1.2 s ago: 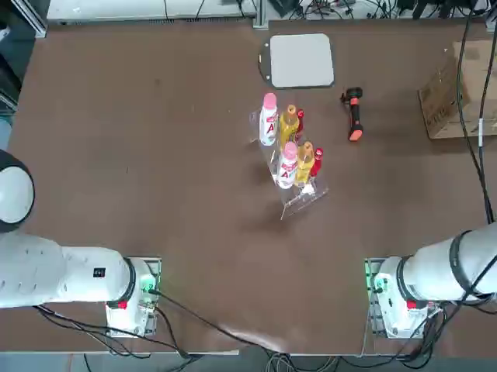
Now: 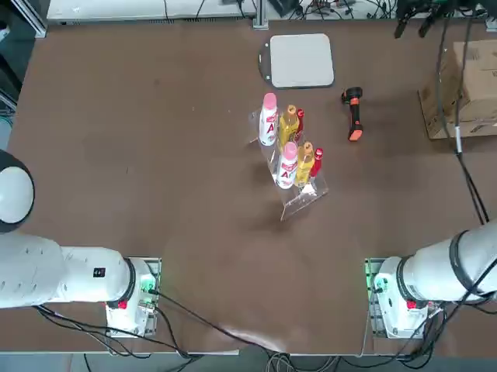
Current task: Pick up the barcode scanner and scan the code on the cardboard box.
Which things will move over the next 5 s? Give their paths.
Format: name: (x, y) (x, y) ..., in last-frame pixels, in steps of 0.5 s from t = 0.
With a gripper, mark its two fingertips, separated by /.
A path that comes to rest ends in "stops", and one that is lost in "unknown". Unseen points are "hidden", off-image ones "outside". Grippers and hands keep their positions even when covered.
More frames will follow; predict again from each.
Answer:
black and orange barcode scanner: (354, 113) (354, 113) (354, 113) (354, 113) (354, 113) (354, 113) (376, 100) (406, 82) (436, 64) (456, 62) (476, 60)
right gripper: (397, 36)/(422, 36) (375, 66)/(398, 66) (353, 96)/(374, 96) (346, 111)/(365, 109) (346, 117)/(363, 115) (347, 120)/(360, 118) (369, 107)/(382, 106) (398, 89)/(413, 88) (426, 71)/(443, 71) (447, 70)/(463, 70) (468, 68)/(482, 68)

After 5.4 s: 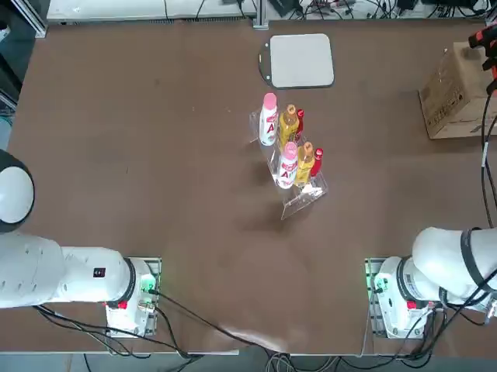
black and orange barcode scanner: (492, 59) (489, 57) (476, 54) (429, 58) (378, 93) (372, 111) (370, 119) stops
right gripper: (484, 67)/(495, 67) (481, 66)/(495, 66) (467, 63)/(485, 63) (419, 66)/(436, 65) (371, 98)/(384, 98) (365, 116)/(377, 115) (363, 122)/(376, 121) (365, 106)/(385, 105) (382, 71)/(403, 71) (395, 49)/(419, 49) (409, 27)/(436, 27)

